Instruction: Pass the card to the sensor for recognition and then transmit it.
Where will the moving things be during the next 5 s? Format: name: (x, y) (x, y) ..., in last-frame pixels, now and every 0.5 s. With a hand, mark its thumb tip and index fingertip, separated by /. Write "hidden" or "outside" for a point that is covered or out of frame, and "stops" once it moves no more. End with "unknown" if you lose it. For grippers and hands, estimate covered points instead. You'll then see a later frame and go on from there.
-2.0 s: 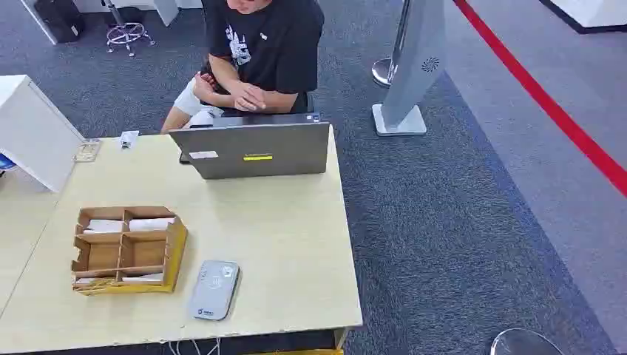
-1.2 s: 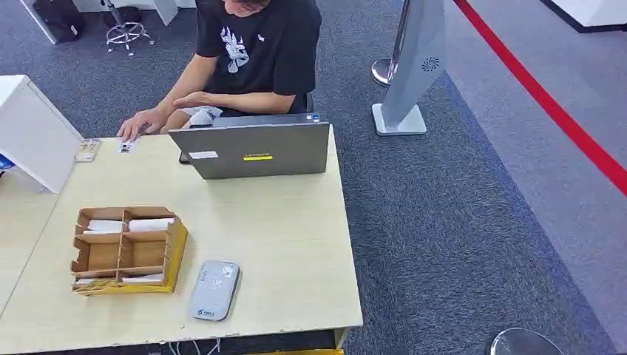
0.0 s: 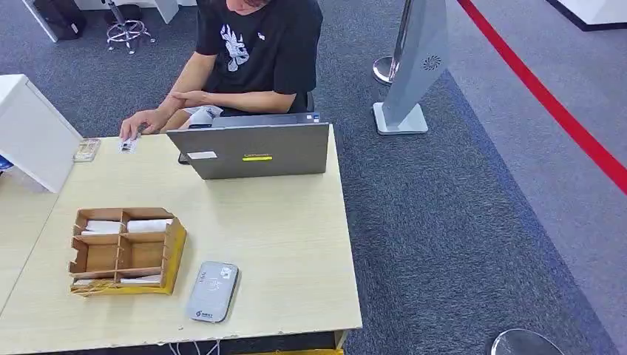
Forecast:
white ID card: (128, 143) (128, 143) (126, 141) (117, 132) (97, 153) (89, 181) (84, 198) (90, 201) (107, 207) (131, 217) (154, 227)
left robot hand: outside outside outside outside outside outside (101, 207)/(72, 144) (98, 210)/(89, 147) (109, 217)/(112, 164) (131, 227)/(136, 190) (153, 236)/(159, 217)
human hand on the left: (142, 132)/(132, 139) (143, 132)/(133, 139) (139, 131)/(130, 138) (121, 124)/(114, 129) (99, 139)/(91, 144) (92, 168)/(80, 177) (90, 184)/(78, 191) (98, 190)/(86, 195) (99, 183)/(88, 187) (94, 170)/(84, 171) (88, 156)/(81, 155)
human hand on the right: (172, 94)/(178, 102) (174, 93)/(180, 102) (175, 95)/(181, 101) (175, 103)/(184, 96) (173, 101)/(177, 87) (176, 100)/(182, 88) (176, 102)/(182, 91) (181, 103)/(186, 94) (180, 103)/(186, 94) (176, 101)/(181, 92) (171, 100)/(177, 90)

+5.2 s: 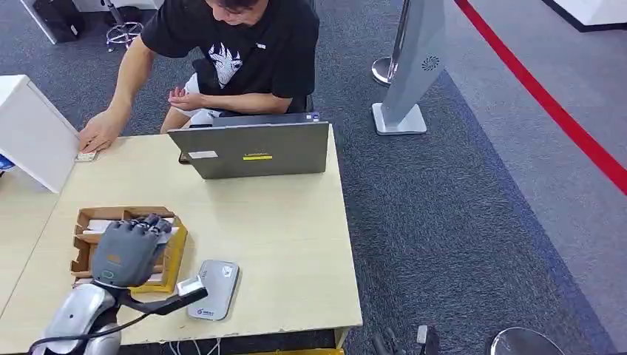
white ID card: (164, 231) (198, 260) (221, 271) (195, 212) (176, 185) (168, 174) (130, 157) (84, 138) (98, 143) (127, 147) (126, 146)
tan printed card: (88, 150) (94, 167) (99, 180) hidden (139, 279) (139, 279) hidden hidden (139, 279) stops
left robot hand: (162, 240)/(168, 228) (200, 266)/(208, 255) (225, 276)/(233, 265) (197, 217)/(205, 204) (177, 194)/(185, 177) (169, 187)/(178, 169) (179, 224)/(196, 191) (191, 272)/(218, 221) (166, 320)/(182, 269) (106, 314)/(103, 258) (109, 318)/(107, 262)
right robot hand: (374, 336)/(387, 328) (373, 339)/(386, 330) (372, 341)/(385, 332) (371, 342)/(385, 333) (371, 342)/(384, 333) (371, 343)/(383, 334) (374, 348)/(386, 338) (377, 354)/(390, 343) outside outside outside
human hand on the left: (86, 151)/(79, 149) (91, 159)/(87, 168) (95, 165)/(93, 183) outside (118, 203)/(107, 206) (147, 169)/(133, 175) (122, 147)/(112, 151) (83, 129)/(77, 130) (103, 136)/(94, 136) (138, 137)/(125, 145) (116, 142)/(101, 149)
human hand on the right: (169, 99)/(175, 89) (169, 97)/(176, 90) (171, 95)/(178, 92) (180, 92)/(183, 96) (181, 91)/(187, 90) (181, 92)/(190, 85) (181, 93)/(188, 91) (180, 94)/(186, 99) stops

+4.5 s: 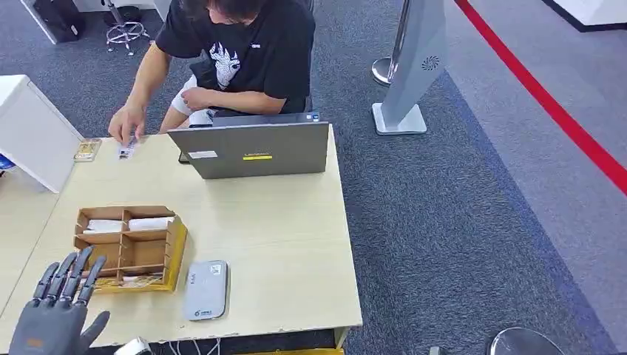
tan printed card: (139, 279) (139, 279) (139, 279) (139, 279) (139, 279) (139, 279) (139, 279) (139, 281) (138, 284) (135, 280) (122, 250)
left robot hand: (106, 314)/(103, 258) (109, 318)/(107, 262) (118, 319)/(118, 263) (147, 309)/(152, 256) (149, 305)/(155, 253) (137, 304)/(137, 251) (135, 306)/(138, 252) (134, 303)/(137, 262) (132, 299)/(134, 274) (126, 290)/(129, 278) (108, 264)/(113, 251)
human hand on the left: (138, 137)/(125, 145) (116, 142)/(101, 149) (100, 145)/(84, 154) (101, 139)/(91, 163) (100, 140)/(89, 161) (100, 140)/(90, 161) (157, 109)/(150, 120) (193, 97)/(190, 106) (221, 92)/(221, 101) (212, 94)/(208, 101) (106, 155)/(99, 160)

